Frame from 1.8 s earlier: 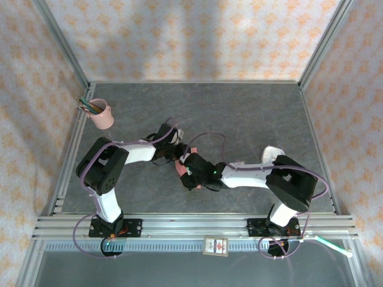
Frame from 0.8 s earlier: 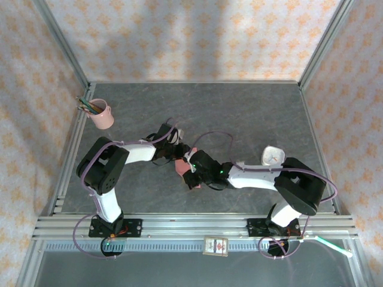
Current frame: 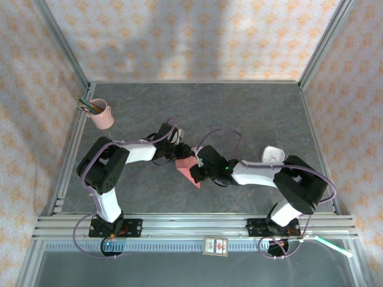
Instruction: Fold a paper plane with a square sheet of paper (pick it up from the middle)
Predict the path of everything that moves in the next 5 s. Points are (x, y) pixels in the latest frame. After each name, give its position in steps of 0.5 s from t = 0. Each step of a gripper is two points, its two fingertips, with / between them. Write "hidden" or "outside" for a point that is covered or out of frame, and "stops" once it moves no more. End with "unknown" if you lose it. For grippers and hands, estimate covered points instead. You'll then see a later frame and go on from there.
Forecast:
robot's left gripper: (186, 155)/(190, 154) (186, 154)/(191, 153) (187, 154)/(191, 153) (187, 154)/(191, 153) (187, 154)/(191, 153) (187, 154)/(192, 153) (187, 154)/(192, 153) (187, 154)/(192, 153) (187, 148)/(193, 147) (184, 161)/(186, 160) (189, 165)/(191, 165)

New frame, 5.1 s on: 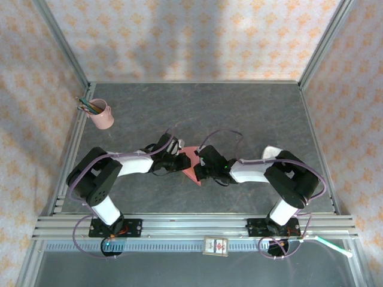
robot's left gripper: (189, 166)/(191, 165) (187, 168)/(189, 167) (190, 163)/(194, 162) (189, 164)/(192, 163) (182, 167)/(184, 166) (193, 175)/(193, 175) (196, 179)/(196, 178) (197, 180)/(197, 180) (196, 182)/(196, 182) stops

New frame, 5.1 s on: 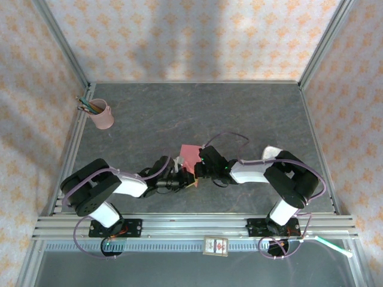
robot's right gripper: (197, 169)/(197, 169) (197, 169)/(197, 169) (197, 169)/(197, 169) (197, 169)/(197, 169) (197, 169)/(197, 169) (195, 166)/(198, 166) (198, 160)/(202, 159) (195, 177)/(195, 177) stops

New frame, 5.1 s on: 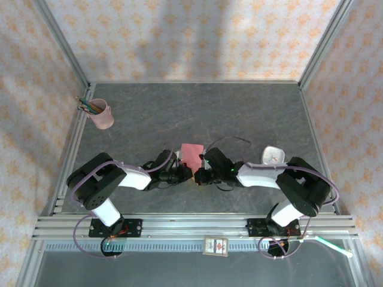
robot's left gripper: (193, 174)/(193, 174) (193, 174)/(193, 174) (193, 175)/(193, 174) (193, 172)/(193, 172) (194, 168)/(194, 168) (191, 171)/(191, 170) (188, 166)/(189, 166) (184, 160)/(184, 160) (173, 153)/(176, 151) (171, 160)/(177, 157) (174, 167)/(181, 165)
robot's right gripper: (195, 178)/(195, 178) (196, 181)/(196, 181) (196, 181)/(196, 181) (196, 181)/(196, 181) (196, 181)/(196, 181) (196, 181)/(196, 181) (196, 181)/(196, 181) (196, 181)/(196, 181) (198, 182)/(198, 182) (196, 174)/(198, 174) (199, 168)/(200, 168)

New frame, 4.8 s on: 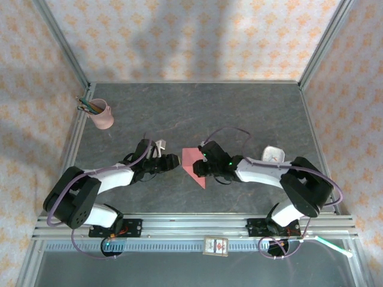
robot's left gripper: (172, 164)/(179, 161) (178, 166)/(185, 163) (180, 165)/(186, 163) (181, 164)/(186, 162) (183, 164)/(187, 162) (184, 163)/(187, 162) (184, 162)/(187, 161) (184, 164)/(187, 163) (185, 163)/(186, 163) stops
robot's right gripper: (195, 168)/(197, 168) (201, 170)/(201, 170) (201, 170)/(201, 170) (201, 170)/(201, 170) (201, 170)/(201, 170) (201, 169)/(201, 169) (201, 169)/(201, 169) (201, 169)/(201, 169) (200, 169)/(202, 169) (194, 166)/(199, 164) (187, 174)/(195, 170)

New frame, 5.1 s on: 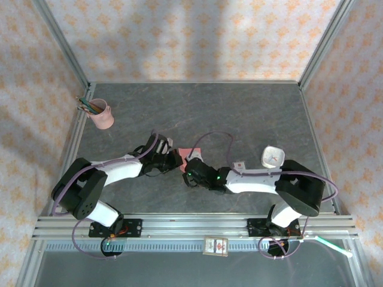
robot's left gripper: (183, 163)/(183, 163) (183, 163)/(183, 163) (183, 163)/(183, 163) (183, 163)/(183, 163) (183, 163)/(183, 163) (182, 164)/(183, 164) (177, 158)/(182, 156) (176, 163)/(178, 162) (184, 164)/(185, 164) (186, 169)/(187, 169) (184, 173)/(185, 173)
robot's right gripper: (187, 175)/(195, 171) (188, 174)/(196, 171) (187, 175)/(195, 171) (190, 174)/(196, 171) (191, 173)/(196, 171) (193, 172)/(195, 171) (196, 174)/(196, 174) (196, 173)/(196, 173) (195, 176)/(195, 176) (195, 177)/(195, 177) (193, 179)/(193, 179)

